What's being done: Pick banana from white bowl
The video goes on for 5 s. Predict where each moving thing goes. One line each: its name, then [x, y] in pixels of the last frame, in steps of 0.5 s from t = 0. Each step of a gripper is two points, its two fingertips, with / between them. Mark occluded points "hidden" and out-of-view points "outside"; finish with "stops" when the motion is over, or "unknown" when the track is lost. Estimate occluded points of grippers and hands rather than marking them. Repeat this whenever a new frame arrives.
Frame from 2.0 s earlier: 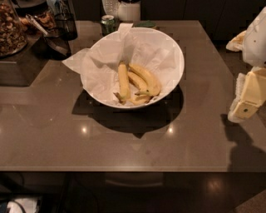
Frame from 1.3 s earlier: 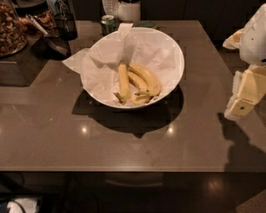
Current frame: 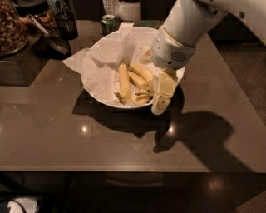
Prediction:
robot gripper: [157, 112]/[140, 60] [159, 108]/[145, 55] [158, 99]/[149, 48] [157, 88]/[152, 40] [155, 77]/[155, 32] [145, 80]/[148, 43] [143, 79]/[145, 47] [141, 78]/[143, 49] [140, 77]/[144, 50] [135, 76]/[139, 50] [133, 74]/[138, 50]

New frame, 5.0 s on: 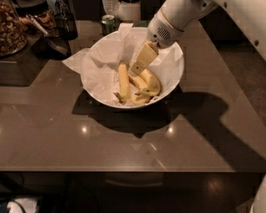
curved yellow banana: [147, 79] [147, 79] [147, 79] [147, 79] [147, 79] [147, 79] [147, 79] [146, 79] [145, 79] [141, 81] [139, 82]
spotted yellow banana: [123, 83] [123, 83] [123, 83] [123, 83] [123, 83] [123, 83] [123, 83] [122, 83] [120, 84] [117, 86] [115, 87]
white paper liner: [123, 68] [123, 68] [123, 68] [123, 68] [123, 68] [123, 68] [123, 68] [123, 68] [122, 68] [119, 69] [118, 70]
robot gripper: [133, 74]/[138, 50] [130, 76]/[136, 52] [128, 78]/[134, 55] [134, 78]/[140, 56] [138, 80]/[144, 58] [139, 84]/[145, 62] [140, 87]/[147, 66] [141, 87]/[146, 71] [140, 86]/[145, 74] [138, 83]/[142, 75] [135, 84]/[139, 76]

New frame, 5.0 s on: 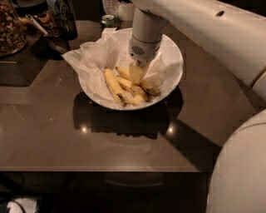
curved yellow banana: [139, 82] [141, 82] [142, 82] [144, 82] [145, 82] [151, 81] [156, 83] stops
spotted yellow banana: [115, 87] [118, 87] [119, 87] stops
pale yellow banana: [135, 90] [137, 91] [139, 90] stops
white bowl: [130, 69] [132, 69] [134, 69] [135, 69] [135, 69] [137, 70] stops
white paper liner: [118, 70] [120, 70] [121, 70] [123, 70] [123, 71] stops
robot gripper: [135, 84]/[139, 76] [138, 84]/[142, 76] [140, 84]/[144, 76] [142, 84]/[145, 76] [143, 83]/[146, 76] [151, 79]/[152, 73] [157, 76]/[156, 71] [162, 61]/[160, 56] [166, 60]/[164, 55] [164, 62]/[165, 53] [160, 67]/[170, 48]

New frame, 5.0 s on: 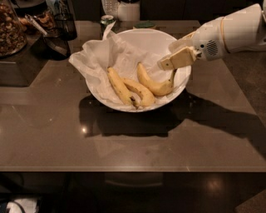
robot gripper: [160, 67]/[170, 48] [161, 74]/[183, 38] [160, 71]/[180, 39] [159, 69]/[172, 46] [159, 68]/[170, 47] [160, 69]/[172, 44] [165, 71]/[173, 43] [164, 68]/[171, 46] [170, 66]/[176, 40] [178, 66]/[181, 36] [179, 66]/[181, 36]

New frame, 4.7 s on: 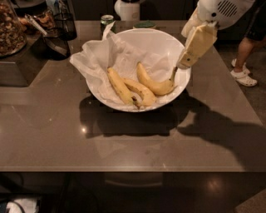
robot gripper: [180, 67]/[183, 35] [178, 66]/[181, 37] [176, 65]/[178, 39] [174, 68]/[178, 42] [173, 71]/[178, 46] [172, 76]/[179, 51] [172, 79]/[178, 56] [168, 80]/[175, 58] [160, 79]/[168, 57] [161, 84]/[168, 61] [162, 87]/[169, 65]

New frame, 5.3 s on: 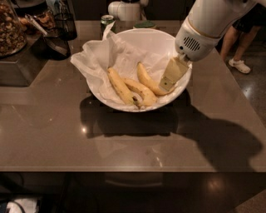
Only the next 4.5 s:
curved yellow banana: [156, 83] [156, 83] [156, 83] [158, 84] [158, 85] [159, 83] [164, 78] [170, 64] [181, 56] [196, 56]
robot gripper: [163, 89]/[170, 67] [160, 93]/[167, 70] [157, 97]/[165, 74] [163, 94]/[166, 82] [163, 94]/[167, 84] [164, 89]/[167, 80] [167, 74]/[167, 65] [170, 60]/[171, 51] [183, 51]/[185, 39] [200, 46]/[202, 32]

